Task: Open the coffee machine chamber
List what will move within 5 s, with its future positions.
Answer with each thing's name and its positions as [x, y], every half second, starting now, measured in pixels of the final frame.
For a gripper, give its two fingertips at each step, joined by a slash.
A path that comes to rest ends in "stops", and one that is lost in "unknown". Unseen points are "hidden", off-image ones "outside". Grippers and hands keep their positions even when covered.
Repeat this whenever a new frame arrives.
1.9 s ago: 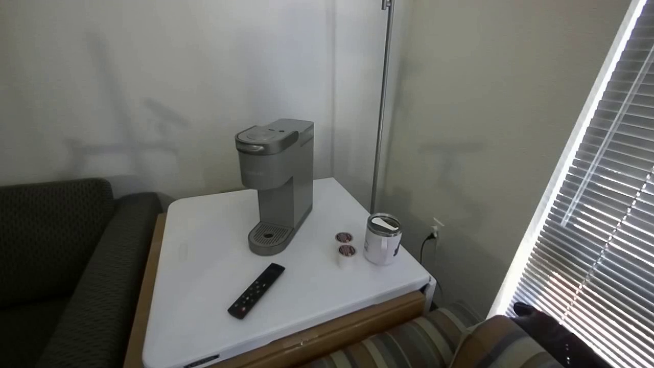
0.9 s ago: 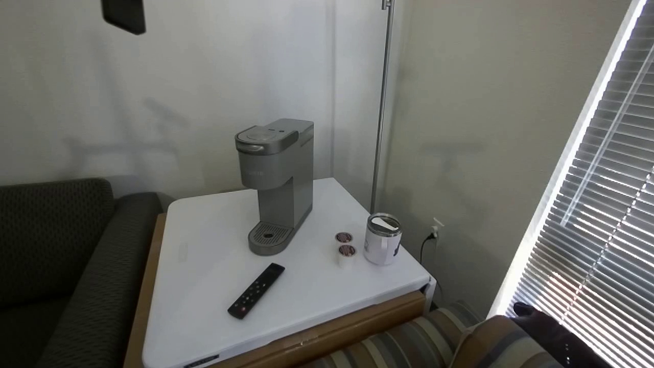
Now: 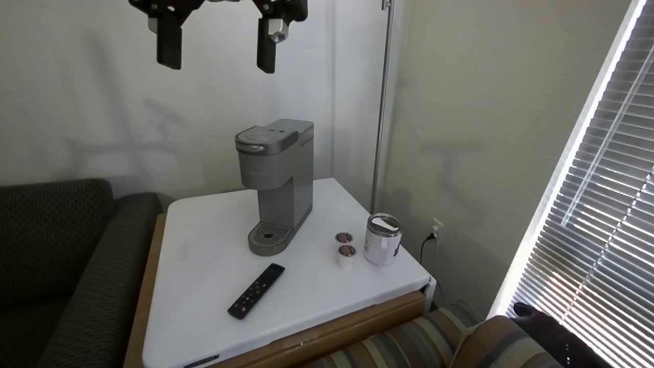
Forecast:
gripper: [270, 70]/[179, 67] [189, 69]/[115, 54] [124, 54]/[79, 42] [117, 53]/[84, 39] [153, 92]/[140, 73] [187, 134]/[174, 117] [198, 153]/[191, 146] [197, 151]/[197, 151] [205, 148]/[205, 148] [214, 154]/[214, 154] [233, 174]/[233, 174]

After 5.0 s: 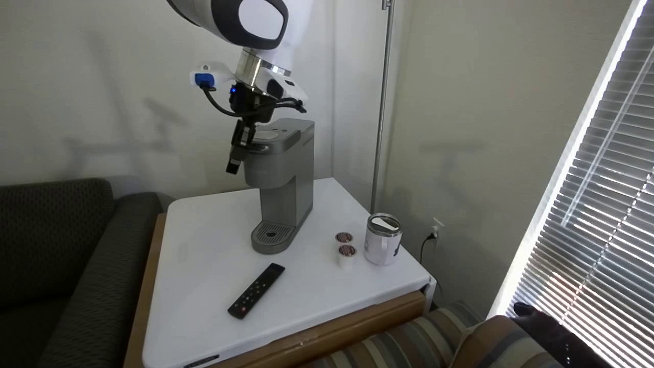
gripper: [233, 174]/[233, 174] [241, 173]/[241, 172] [235, 173]/[235, 173] [237, 172]/[237, 172] [245, 164]/[245, 164] [248, 160]/[248, 159] [249, 159]/[249, 159] [258, 153]/[258, 153] [262, 153]/[262, 153] [264, 150]/[264, 150] [265, 145]/[265, 145]

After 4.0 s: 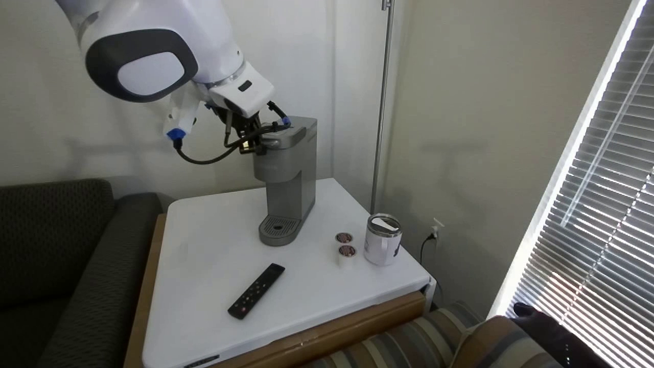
gripper: [262, 153]/[262, 153] [264, 150]/[264, 150] [265, 145]/[265, 145] [265, 136]/[265, 136] [267, 130]/[266, 129] [265, 116]/[265, 116] [266, 91]/[266, 91] [262, 104]/[262, 104] [258, 121]/[258, 120] [256, 133]/[256, 132] [265, 131]/[265, 130]

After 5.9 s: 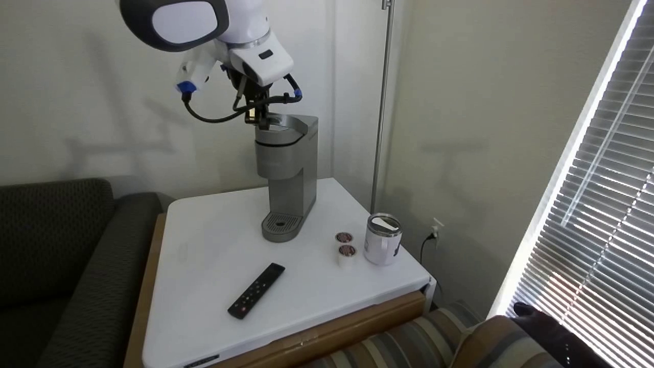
gray coffee machine lid with handle: [280, 129] [280, 129] [280, 128] [280, 128] [280, 125] [280, 119] stops
gripper: [266, 129]/[266, 129] [266, 130]/[266, 129] [267, 127]/[267, 126] [269, 123]/[269, 122] [270, 118]/[270, 118] [271, 107]/[271, 107] [270, 97]/[270, 96] [270, 88]/[270, 88] [273, 87]/[273, 87] [272, 80]/[272, 79] [262, 79]/[263, 68]

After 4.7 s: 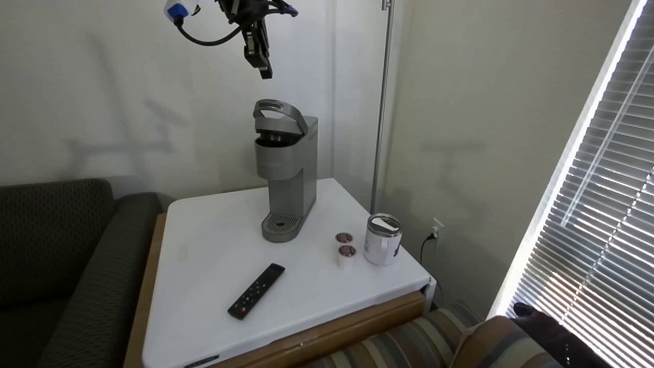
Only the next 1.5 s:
gripper: [269, 76]/[269, 75] [256, 79]/[257, 63] [241, 78]/[244, 53] [235, 79]/[239, 54]

